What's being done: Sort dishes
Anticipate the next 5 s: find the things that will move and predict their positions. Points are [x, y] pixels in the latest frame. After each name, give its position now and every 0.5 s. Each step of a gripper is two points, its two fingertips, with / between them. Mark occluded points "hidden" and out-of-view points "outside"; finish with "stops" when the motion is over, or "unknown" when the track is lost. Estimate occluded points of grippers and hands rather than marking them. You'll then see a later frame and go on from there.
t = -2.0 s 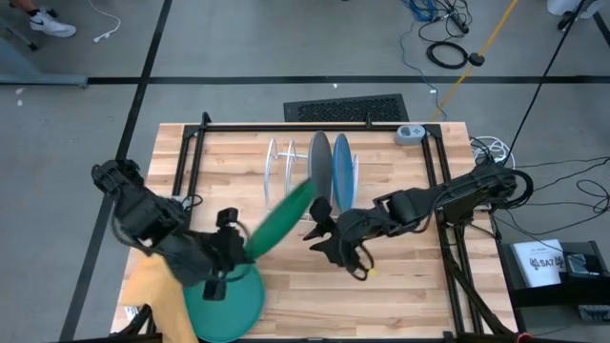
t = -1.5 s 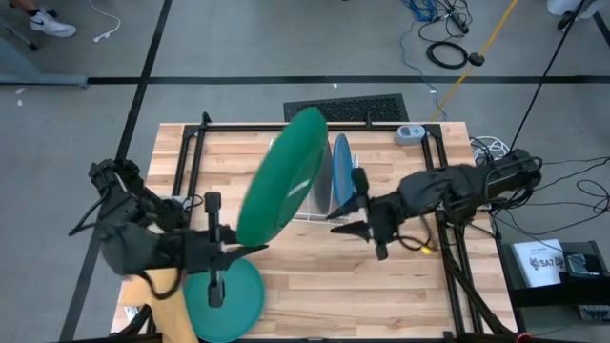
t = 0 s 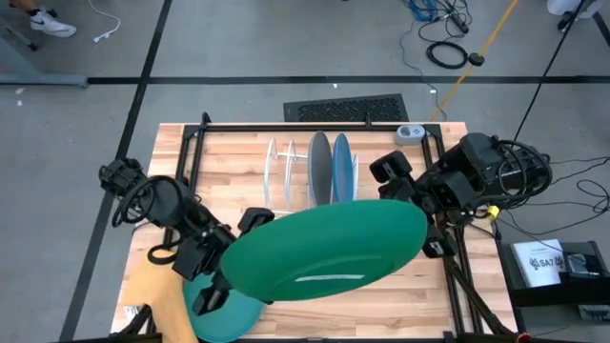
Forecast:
green plate: [324, 250] [331, 248] [340, 236] [353, 244] [360, 264] [327, 213] [292, 157] [293, 156] [293, 155] [295, 159] [297, 165]
robot's left gripper: [269, 301]/[269, 301] [278, 298]/[278, 299] [288, 288]/[288, 289] [292, 282]/[292, 283] [288, 271]/[276, 293] [222, 210]/[221, 252] [218, 215]/[223, 253] [205, 259]/[211, 292] [190, 272]/[196, 303] stops
robot's right gripper: [396, 249]/[381, 226] [403, 251]/[386, 226] [416, 264]/[398, 242] [412, 263]/[410, 260] [410, 267]/[408, 265] [383, 262]/[382, 259] [312, 203]/[313, 201] [279, 186]/[280, 185] [285, 186]/[287, 185] [284, 180]/[286, 179] [284, 180]/[287, 178]

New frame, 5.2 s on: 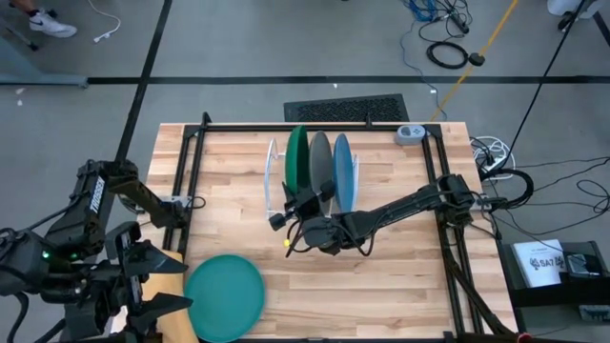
green plate: [297, 168] [297, 175] [298, 176] [303, 170] [296, 182] [297, 164] [298, 164] [298, 169] stops
robot's left gripper: [188, 270]/[193, 302] [188, 269]/[193, 301] [188, 270]/[193, 301] [188, 269]/[193, 301] [188, 269]/[193, 301] [187, 268]/[192, 301] [187, 268]/[192, 301] [187, 269]/[192, 301] [187, 269]/[193, 301] [208, 260]/[211, 290] [229, 282]/[228, 305]
robot's right gripper: [284, 181]/[287, 179] [279, 183]/[289, 177] [282, 174]/[295, 167] [291, 163]/[305, 158] [281, 174]/[298, 165] [282, 173]/[296, 159] [281, 180]/[295, 166] [276, 186]/[296, 171] [265, 212]/[280, 191] [271, 286]/[269, 261] [274, 293]/[273, 267]

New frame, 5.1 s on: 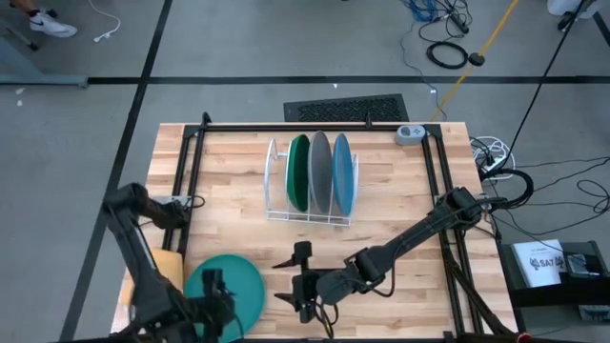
teal plate: [224, 298] [225, 296] [227, 295] [235, 284] [243, 297] [249, 312] [257, 313] [265, 307] [266, 297] [269, 234] [277, 171]
robot's left gripper: [232, 294]/[231, 317] [234, 325]/outside [239, 322]/[238, 339] [232, 320]/[232, 320] [209, 334]/[209, 334] [196, 341]/[196, 341] [208, 336]/[208, 336] [219, 327]/[219, 327] [222, 321]/[204, 338] [199, 292]/[189, 318] [190, 293]/[194, 318]
robot's right gripper: [274, 295]/[273, 268] [278, 304]/[277, 277] [277, 304]/[276, 277] [279, 306]/[279, 279] [296, 323]/[291, 292] [300, 339]/[287, 309] [301, 341]/[289, 319] [299, 337]/[299, 336] [304, 341]/[303, 341] [283, 281]/[283, 281] [275, 191]/[275, 191]

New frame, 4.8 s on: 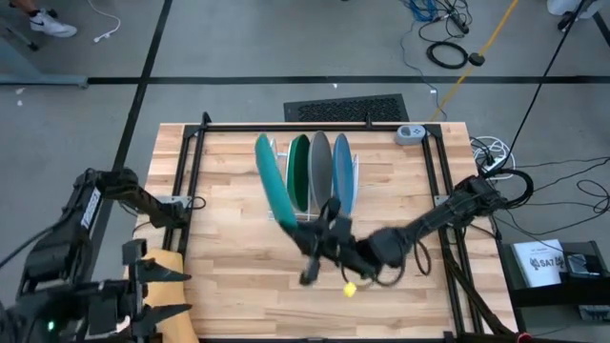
teal plate: [275, 182] [279, 154] [280, 151] [279, 154] [278, 159] [277, 180] [279, 175] stops
robot's left gripper: [192, 278]/[193, 305] [185, 310]/[190, 334] [183, 303]/[188, 328] [183, 304]/[188, 329] stops
robot's right gripper: [282, 221]/[282, 221] [274, 169]/[274, 169] [275, 158]/[276, 158] [271, 160]/[271, 160] [269, 162]/[270, 162] [264, 166]/[272, 162] [264, 161]/[275, 157] [264, 165]/[277, 158] [267, 162]/[282, 153] [269, 168]/[285, 155] [271, 170]/[287, 156]

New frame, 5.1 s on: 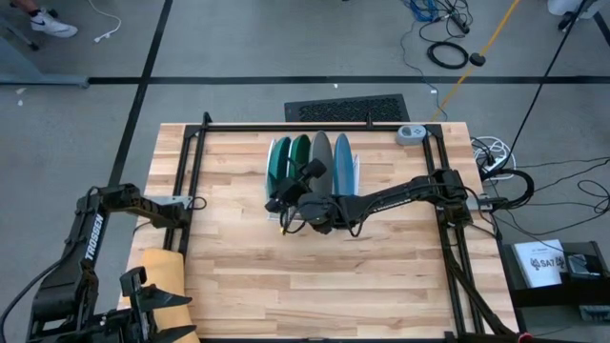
robot's left gripper: [186, 307]/[190, 332] [187, 307]/[191, 332] [199, 287]/[204, 309] [224, 281]/[224, 282] [250, 277]/[250, 277] [324, 303]/[324, 303] [302, 229]/[302, 229] [246, 199]/[246, 199] [235, 201]/[235, 201] stops
robot's right gripper: [270, 171]/[286, 156] [268, 200]/[286, 180] [281, 296]/[283, 274] [304, 294]/[304, 294] [347, 267]/[347, 267] [364, 246]/[364, 246] [378, 234]/[378, 234] [385, 224]/[385, 224] [383, 222]/[383, 222] [385, 211]/[385, 211] [393, 208]/[393, 208]

